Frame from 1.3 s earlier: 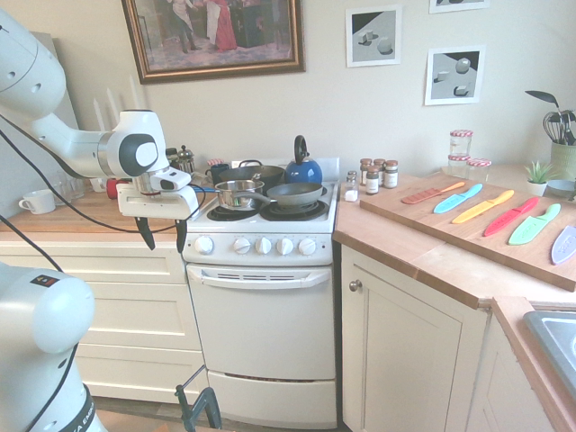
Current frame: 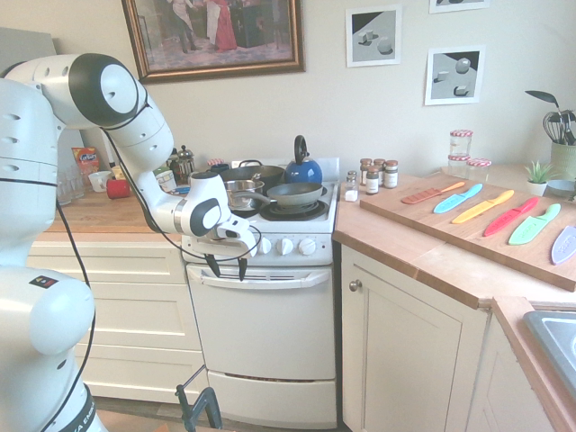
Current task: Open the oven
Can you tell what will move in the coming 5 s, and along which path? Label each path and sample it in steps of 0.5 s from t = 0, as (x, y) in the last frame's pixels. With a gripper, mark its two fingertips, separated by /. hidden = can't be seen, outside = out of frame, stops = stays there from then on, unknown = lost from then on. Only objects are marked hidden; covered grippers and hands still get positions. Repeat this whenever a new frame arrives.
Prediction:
white oven door: (264, 320) (264, 320) (264, 320) (262, 324) (259, 330) (257, 337) stops
robot gripper: (219, 277)/(241, 281) (220, 278)/(244, 280) (219, 278)/(243, 280) (214, 280)/(240, 282) (206, 283)/(234, 285) (198, 285)/(228, 287) (191, 291)/(220, 293) (188, 300)/(214, 302) (194, 310)/(221, 313) (200, 320)/(227, 324) (210, 321)/(238, 325)

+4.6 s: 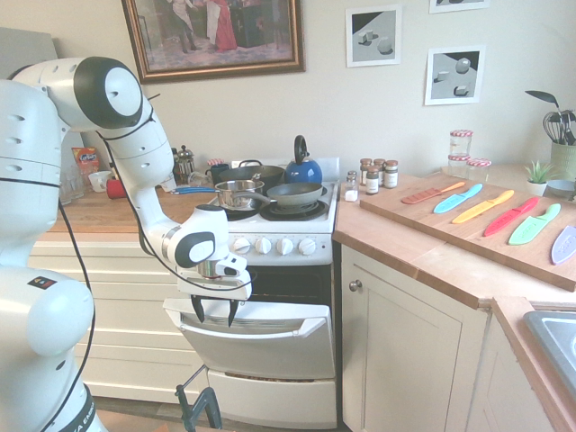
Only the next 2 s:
robot gripper: (202, 322)/(229, 327) (212, 321)/(240, 324) (227, 364)/(259, 365) (233, 392)/(266, 396) (205, 327)/(230, 337)

